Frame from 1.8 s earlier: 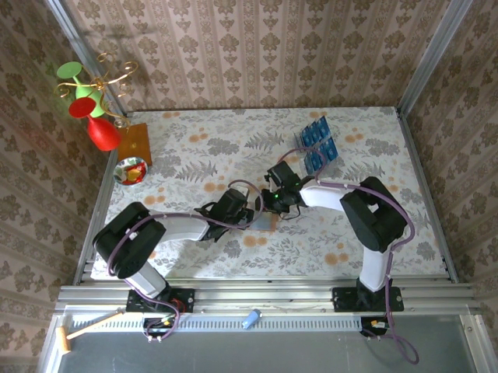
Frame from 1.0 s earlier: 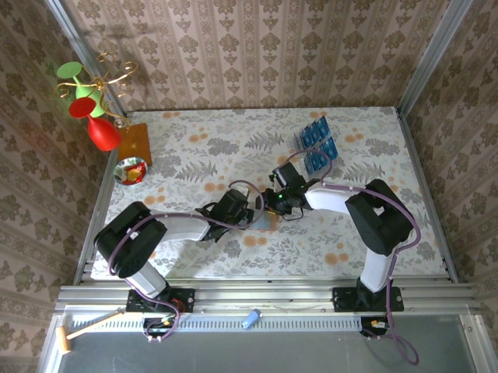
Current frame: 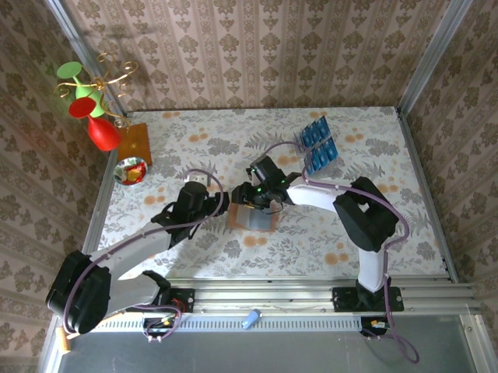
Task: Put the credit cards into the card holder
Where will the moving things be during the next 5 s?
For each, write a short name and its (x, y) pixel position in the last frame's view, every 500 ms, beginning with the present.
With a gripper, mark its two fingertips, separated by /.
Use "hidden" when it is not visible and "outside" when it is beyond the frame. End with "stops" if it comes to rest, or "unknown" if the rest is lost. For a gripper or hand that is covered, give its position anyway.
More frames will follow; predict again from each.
robot's left gripper: (206, 191)/(226, 189) (204, 194)/(223, 192) (215, 194)/(234, 195) (220, 198)/(241, 201) (218, 208)/(238, 212) (216, 200)/(240, 203) (208, 194)/(234, 195) stops
robot's right gripper: (232, 199)/(241, 201) (231, 205)/(242, 208) (246, 194)/(251, 194) (259, 210)/(260, 210) (263, 215)/(264, 215) (268, 186)/(276, 187) (298, 154)/(309, 154) (305, 153)/(314, 152) (306, 158)/(314, 157) (308, 159)/(312, 159) (307, 159)/(308, 159)

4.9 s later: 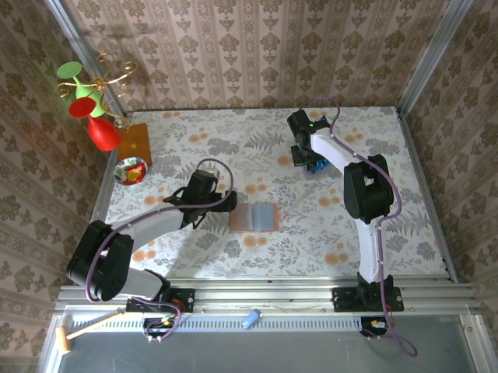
blue credit card: (308, 163) (302, 158) (284, 181) (265, 203) (258, 207) (260, 212) (262, 214) (262, 214) (262, 214) (266, 211) (269, 211)
robot's left gripper: (208, 192)/(234, 192) (208, 191)/(234, 191) (207, 192)/(233, 192) (210, 197)/(237, 199) (213, 203)/(239, 206) (211, 208)/(237, 211) (210, 210)/(236, 213) (213, 204)/(239, 208) (218, 211)/(244, 215) stops
robot's right gripper: (308, 159)/(308, 159) (303, 153)/(303, 153) (288, 169)/(289, 169) (264, 204)/(265, 204) (261, 201)/(261, 202) (263, 207)/(264, 208) (266, 210)/(266, 210) (265, 210)/(266, 210) (265, 209)/(266, 209) (270, 207)/(270, 207) (273, 205)/(273, 206)

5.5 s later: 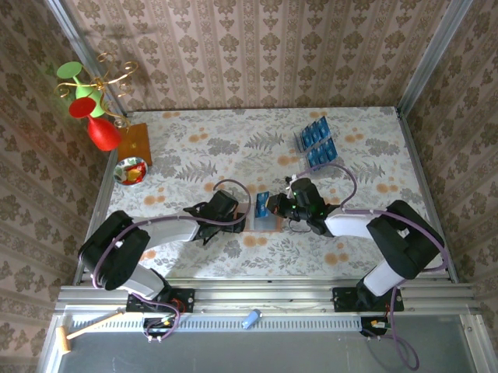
blue credit card: (263, 204) (262, 207) (261, 209) (261, 212) (260, 214) stops
robot's right gripper: (266, 200)/(267, 201) (265, 202)/(265, 202) (265, 206)/(266, 206) (265, 209)/(265, 209) stops

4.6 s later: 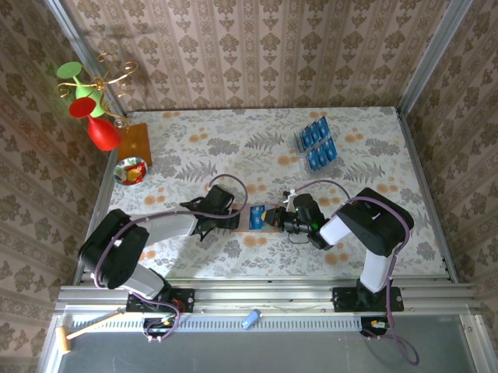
robot's left gripper: (210, 208)/(236, 211) (210, 208)/(236, 211) (210, 208)/(236, 211) (210, 208)/(237, 211) (212, 208)/(238, 210) (212, 207)/(238, 210) (212, 207)/(238, 209) (212, 207)/(238, 209) (212, 207)/(238, 209) (203, 203)/(229, 203) (201, 209)/(227, 210)

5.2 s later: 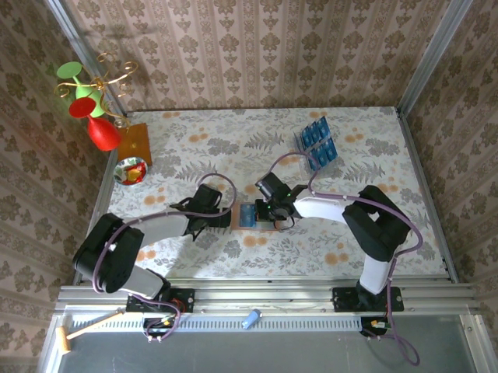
robot's left gripper: (201, 209)/(227, 210) (203, 208)/(229, 210) (204, 208)/(230, 210) (204, 207)/(230, 209) (204, 207)/(230, 209) (206, 207)/(231, 209) (209, 205)/(235, 207) (210, 204)/(236, 208) (212, 203)/(238, 207) (213, 202)/(239, 206) (212, 199)/(238, 202)
robot's right gripper: (257, 213)/(257, 213) (250, 214)/(251, 214) (244, 214)/(245, 214) (248, 211)/(249, 211) (259, 217)/(260, 217) (261, 208)/(262, 208) (260, 207)/(260, 207) (258, 210)/(259, 209) (255, 209)/(255, 209) (254, 204)/(255, 204) (258, 199)/(259, 199)

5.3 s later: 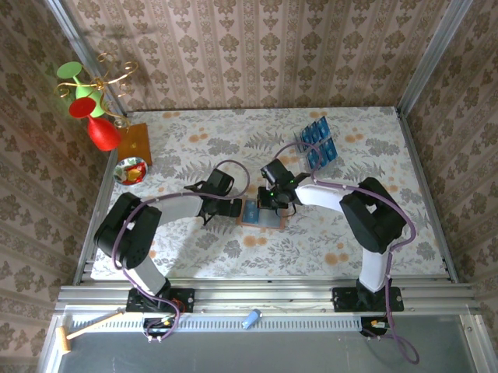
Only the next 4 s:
robot's left gripper: (213, 199)/(238, 202) (213, 199)/(238, 202) (213, 199)/(238, 202) (209, 196)/(235, 199) (208, 189)/(234, 191) (226, 194)/(252, 200) (232, 193)/(258, 201) (238, 196)/(263, 203) (240, 200)/(264, 208)
robot's right gripper: (259, 201)/(260, 202) (259, 205)/(259, 205) (256, 203)/(256, 203) (257, 199)/(260, 199) (272, 196)/(278, 197) (274, 199)/(274, 199) (273, 201)/(274, 201) (269, 204)/(270, 204) (267, 203)/(269, 203)

